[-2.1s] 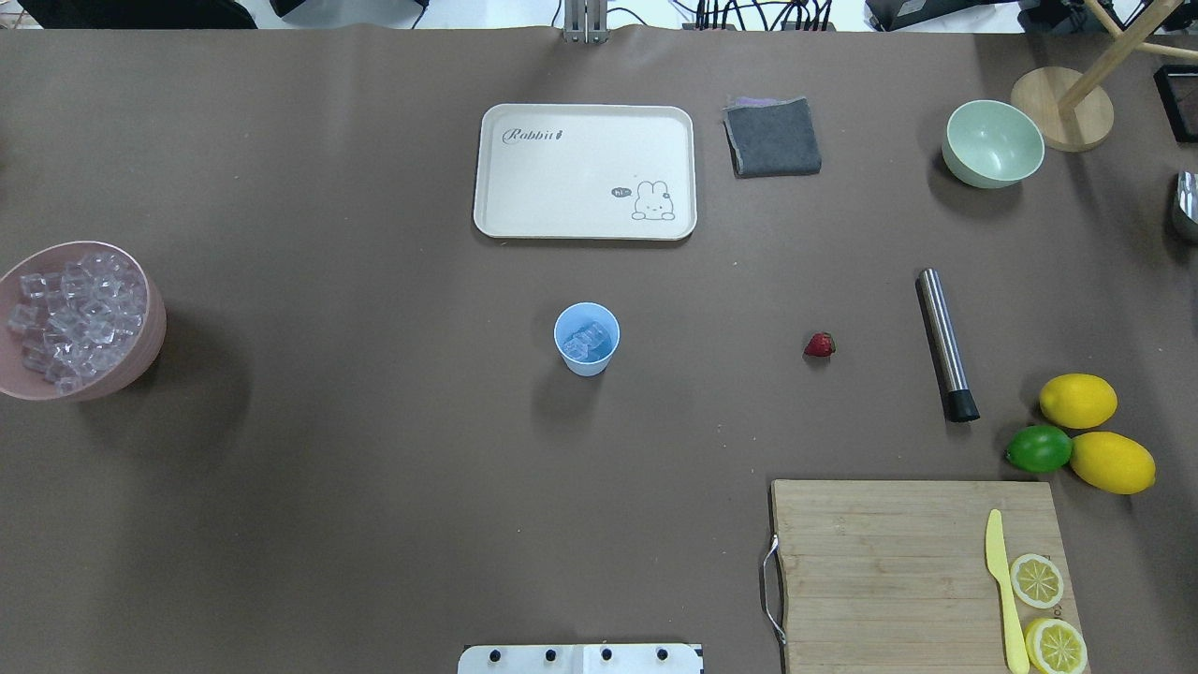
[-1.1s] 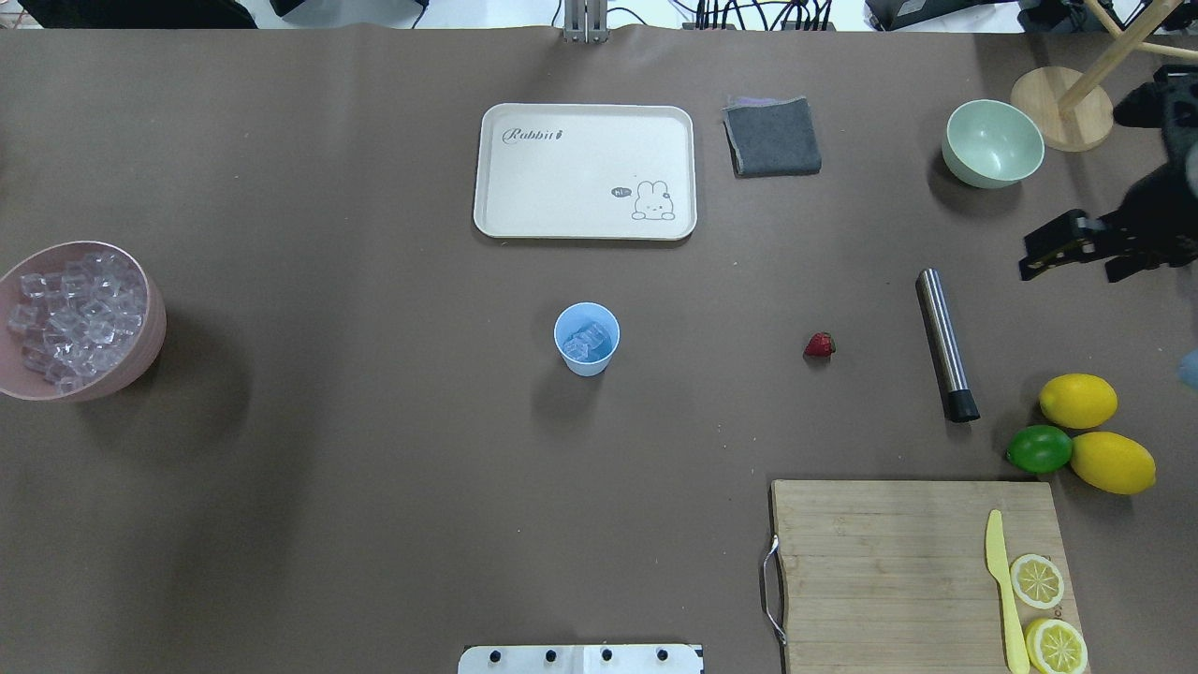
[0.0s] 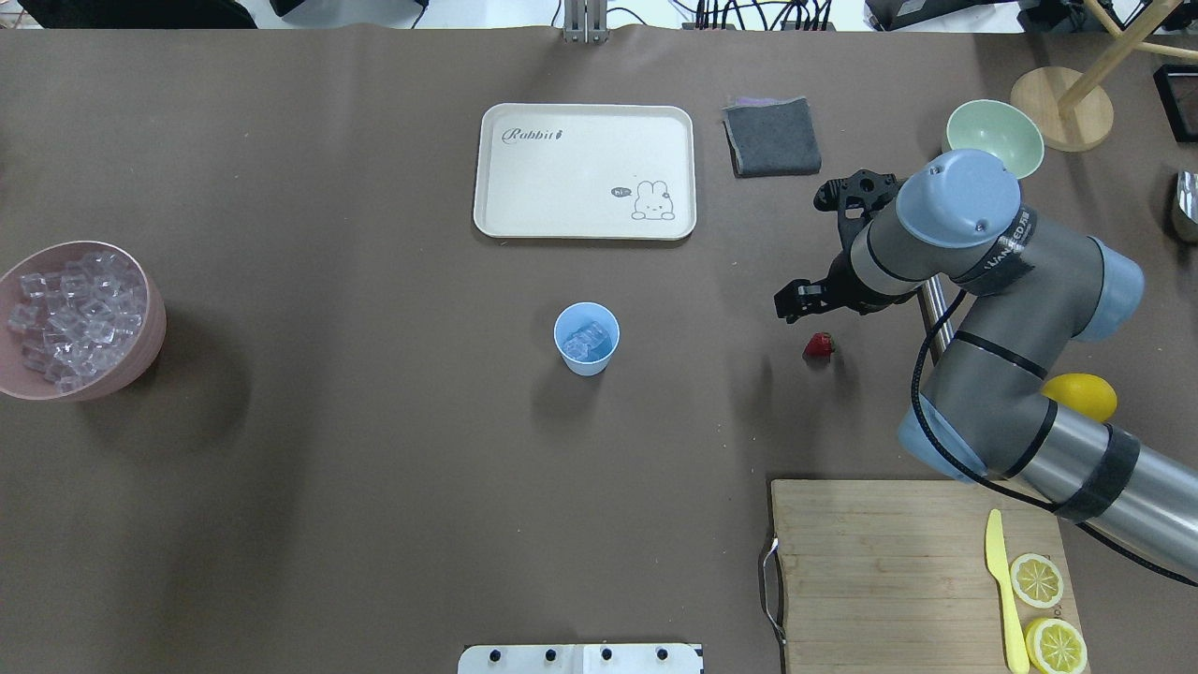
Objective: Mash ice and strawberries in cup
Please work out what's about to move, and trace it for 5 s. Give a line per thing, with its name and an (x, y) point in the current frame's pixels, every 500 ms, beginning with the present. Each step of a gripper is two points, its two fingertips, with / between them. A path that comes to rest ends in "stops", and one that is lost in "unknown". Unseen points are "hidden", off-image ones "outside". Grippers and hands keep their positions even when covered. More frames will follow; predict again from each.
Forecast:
red strawberry: (820, 344) (820, 344) (820, 344) hidden hidden hidden hidden (590, 350) stops
robot's right gripper: (788, 320)/(855, 312) (786, 334)/(850, 329) (786, 352)/(842, 348) (797, 359)/(824, 356) (733, 330)/(760, 327) (631, 302)/(660, 299) (572, 334)/(603, 332) (556, 338)/(606, 334) (581, 336)/(656, 335) (718, 281)/(793, 281) (855, 286)/(925, 276)

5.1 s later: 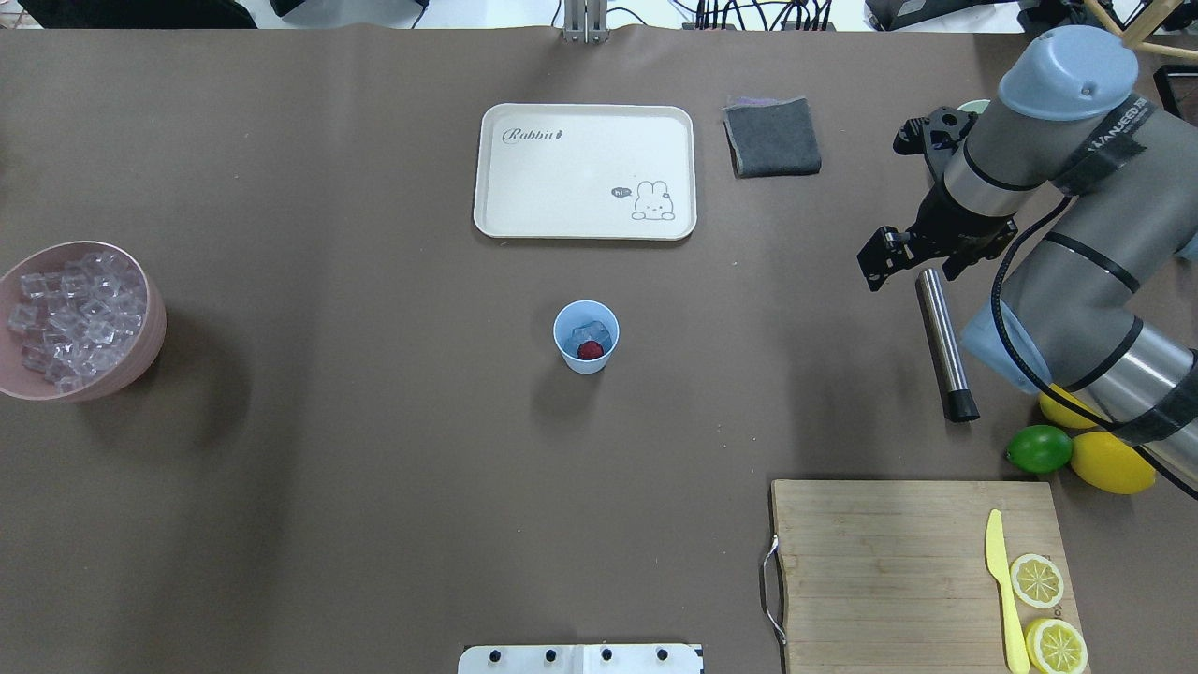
steel muddler with black tip: (947, 344) (947, 344) (947, 344) (947, 344) (947, 344) (943, 344) (940, 343) (933, 337) (896, 290) (834, 239) (747, 223)
robot's right gripper: (871, 288)/(941, 278) (910, 290)/(978, 283) (916, 300)/(984, 297) (902, 323)/(963, 320) (907, 321)/(956, 319) (910, 311)/(944, 310) (913, 310)/(940, 310) (909, 301)/(928, 301) (867, 245)/(887, 243) (811, 193)/(831, 188) (707, 184)/(727, 173)

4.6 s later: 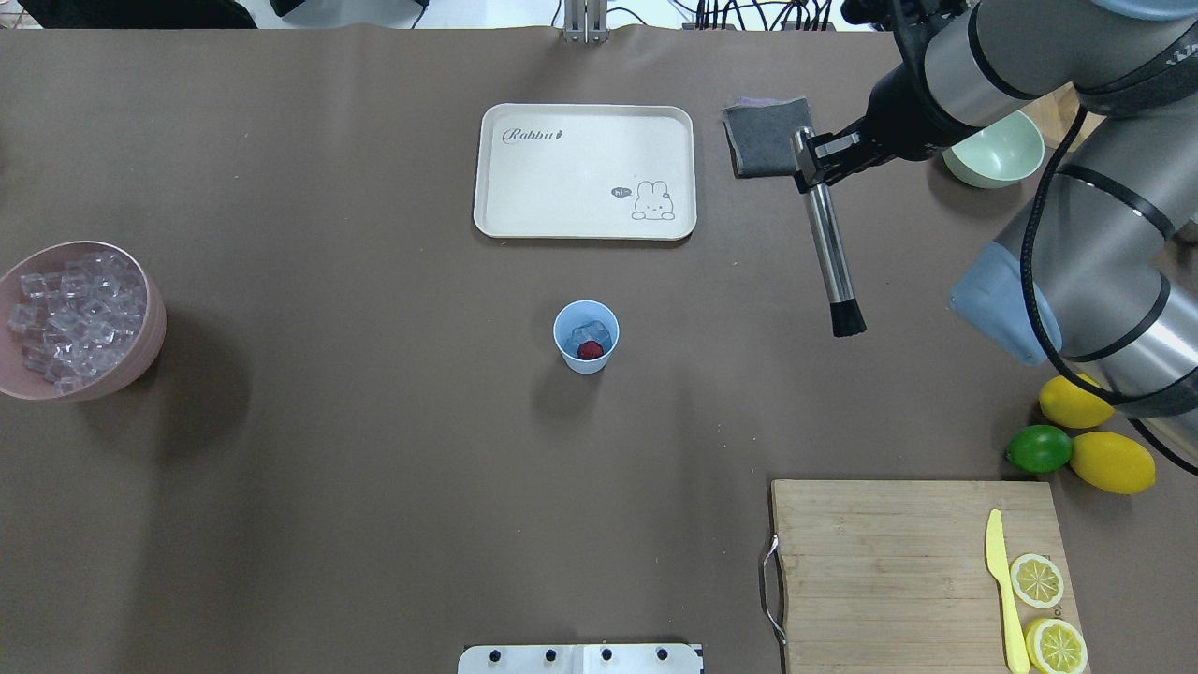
steel muddler with black tip: (826, 232) (735, 221) (645, 210) (595, 252) (584, 271) (574, 281) (568, 298) (553, 275) (558, 276) (568, 287) (574, 290)
robot's right gripper: (798, 189)/(819, 183) (697, 185)/(716, 173) (617, 170)/(635, 153) (572, 223)/(590, 204) (560, 250)/(578, 232) (551, 256)/(568, 239) (548, 282)/(564, 265) (530, 255)/(548, 237) (526, 244)/(546, 225) (551, 268)/(568, 251) (552, 270)/(569, 253)

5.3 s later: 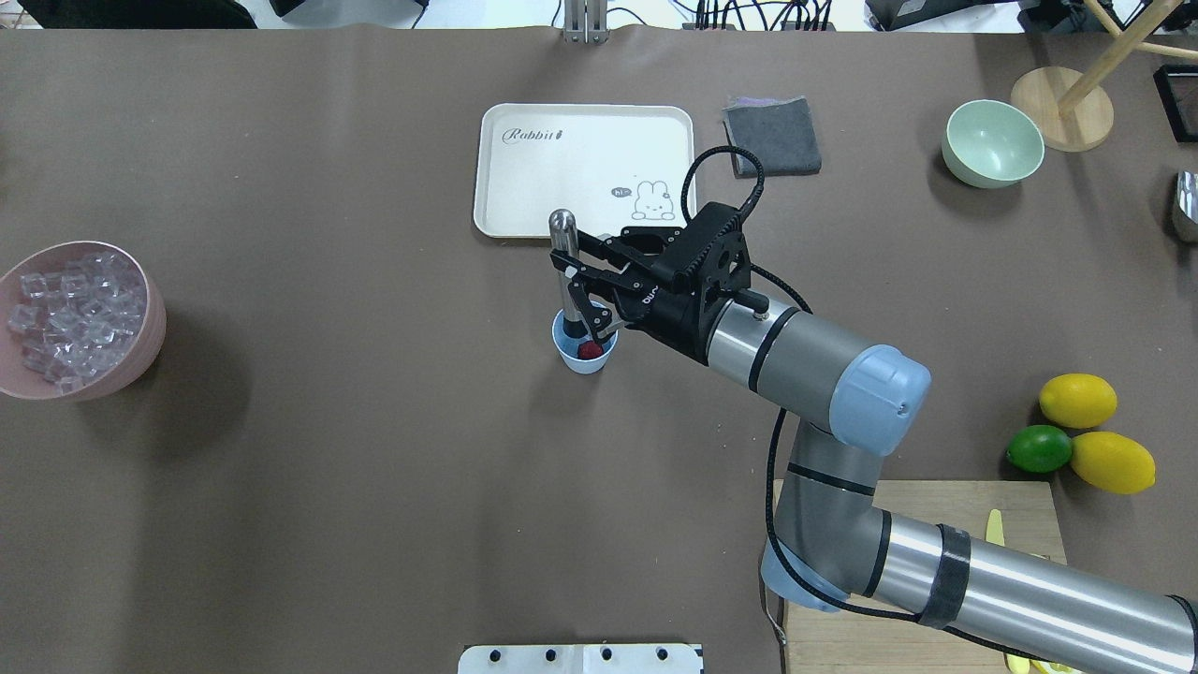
steel muddler with black tip: (569, 277) (585, 267) (656, 298) (766, 325) (863, 340) (897, 361) (903, 371) (897, 370) (890, 369) stops
robot's right gripper: (549, 256)/(566, 239) (554, 232)/(576, 218) (639, 250)/(661, 248) (751, 276)/(773, 280) (850, 301)/(871, 303) (881, 325)/(901, 326) (883, 334)/(903, 335) (877, 336)/(897, 336) (868, 330)/(888, 330) (858, 325)/(897, 325) (845, 317)/(911, 316)

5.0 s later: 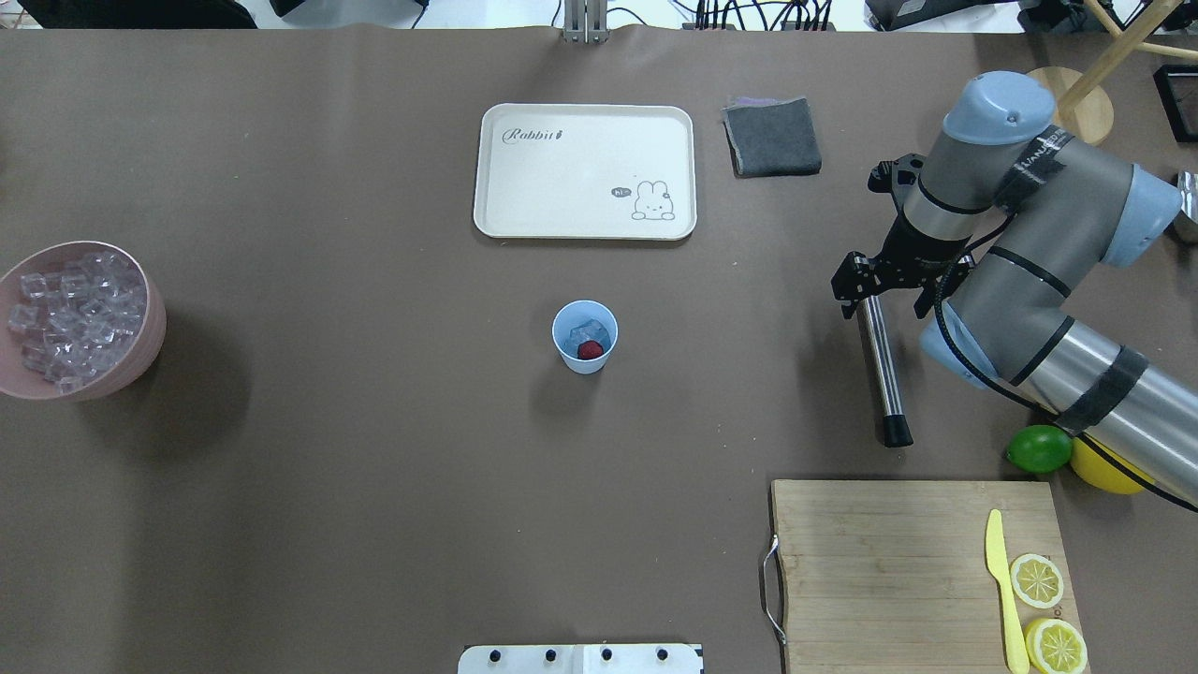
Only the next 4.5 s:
robot's right gripper: (845, 318)/(912, 317) (846, 280)/(914, 280) (907, 208)/(978, 207) (1078, 174)/(1153, 162) outside outside outside outside outside outside

